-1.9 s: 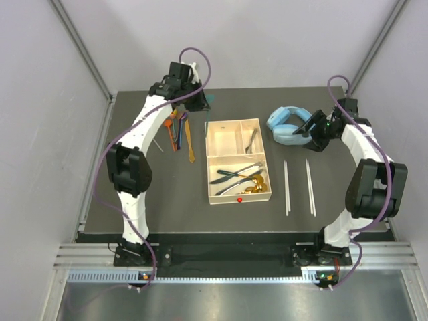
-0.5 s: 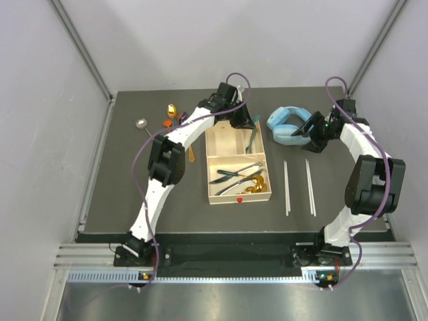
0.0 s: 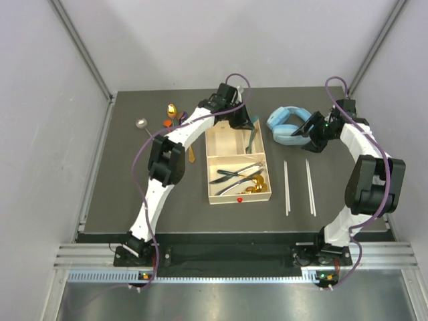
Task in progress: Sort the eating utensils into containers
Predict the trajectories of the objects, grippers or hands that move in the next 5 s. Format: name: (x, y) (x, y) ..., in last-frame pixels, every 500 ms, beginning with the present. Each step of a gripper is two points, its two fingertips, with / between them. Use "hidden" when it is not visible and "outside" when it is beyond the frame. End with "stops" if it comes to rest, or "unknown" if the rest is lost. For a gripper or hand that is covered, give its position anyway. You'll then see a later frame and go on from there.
teal spoon: (253, 132) (253, 137) (252, 140) (251, 141) (244, 139) (228, 132) (221, 135) (224, 142) (228, 144) stops
robot's left gripper: (253, 128)/(254, 128) (254, 131)/(255, 131) (253, 138)/(254, 138) (253, 138)/(253, 138) (248, 134)/(249, 134) (224, 129)/(225, 129) (223, 131)/(223, 130) (225, 139)/(226, 139) (226, 144)/(230, 143) (224, 135)/(231, 133) (183, 104)/(190, 102)

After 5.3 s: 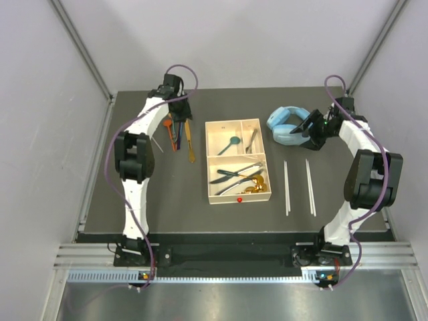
copper spoon: (179, 129) (179, 129) (179, 129) (179, 129) (181, 129) (181, 131) (182, 133) (184, 134) stops
iridescent purple-blue spoon: (182, 128) (182, 128) (182, 128) (182, 128) (180, 129) (180, 132) (181, 135) (183, 137) (185, 139) (186, 141) (187, 142)
robot's left gripper: (185, 121)/(191, 119) (180, 121)/(186, 120) (177, 125)/(183, 124) (177, 128)/(182, 126) (180, 127)/(180, 127) (180, 128)/(180, 128) (182, 131)/(182, 131) (185, 135)/(186, 135) (186, 137)/(187, 137) stops

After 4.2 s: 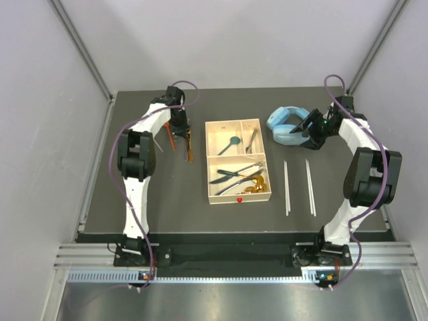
copper spoon: (187, 136) (187, 135) (187, 135) (186, 134) (188, 132) (215, 132) (223, 136) (228, 138) (227, 136) (221, 132) (222, 136)
robot's left gripper: (186, 137)/(186, 137) (187, 139)/(187, 138) (187, 138)/(188, 138) (188, 138)/(188, 138) (186, 129)/(186, 129) (215, 128)/(215, 128) (223, 135)/(223, 135) (230, 137)/(230, 137) (230, 139)/(231, 139) (219, 133)/(219, 133) (222, 139)/(222, 139)

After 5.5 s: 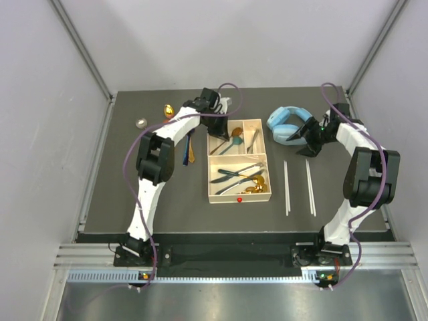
iridescent purple-blue spoon: (188, 142) (188, 142) (188, 142) (188, 142) (188, 142) (188, 142) (187, 142) (187, 142) (187, 138) (202, 128) (227, 125)
robot's left gripper: (229, 140)/(229, 140) (227, 138)/(231, 139) (218, 123)/(223, 124) (183, 120)/(189, 119) (184, 134)/(189, 133) (186, 138)/(189, 138) (187, 138)/(187, 138) (187, 139)/(187, 139) (188, 136)/(188, 136) (200, 119)/(200, 119) (229, 121)/(229, 121)

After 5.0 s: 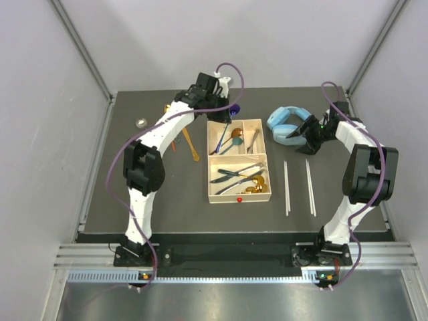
iridescent purple-blue spoon: (227, 125) (226, 130) (226, 134) (229, 136) (230, 141) (230, 142) (229, 142) (229, 142) (229, 142) (227, 140) (226, 138)
robot's left gripper: (229, 121)/(229, 121) (230, 126)/(230, 126) (228, 130)/(228, 130) (232, 134)/(232, 134) (233, 139)/(234, 139) (229, 138)/(230, 138) (223, 140)/(231, 140) (223, 144)/(231, 145) (222, 150)/(229, 152) (222, 147)/(222, 147) (221, 145)/(221, 145)

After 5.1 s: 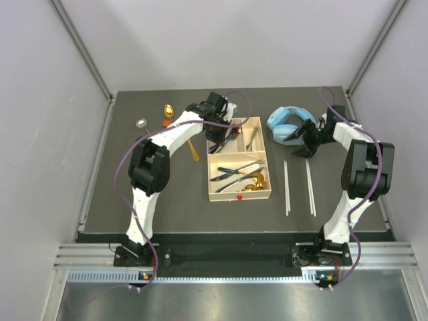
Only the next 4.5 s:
robot's left gripper: (222, 145)/(222, 145) (225, 143)/(225, 143) (223, 142)/(223, 142) (216, 138)/(220, 139) (218, 139)/(222, 140) (222, 136)/(227, 136) (222, 113)/(231, 114) (218, 92)/(233, 94) (225, 106)/(238, 108) (218, 112)/(233, 117)
robot's right gripper: (284, 141)/(291, 154) (284, 142)/(291, 154) (284, 142)/(291, 154) (284, 142)/(291, 154) (283, 145)/(291, 157) (282, 147)/(290, 158) (284, 146)/(294, 157) (286, 141)/(296, 151) (290, 131)/(300, 140) (291, 121)/(302, 130)

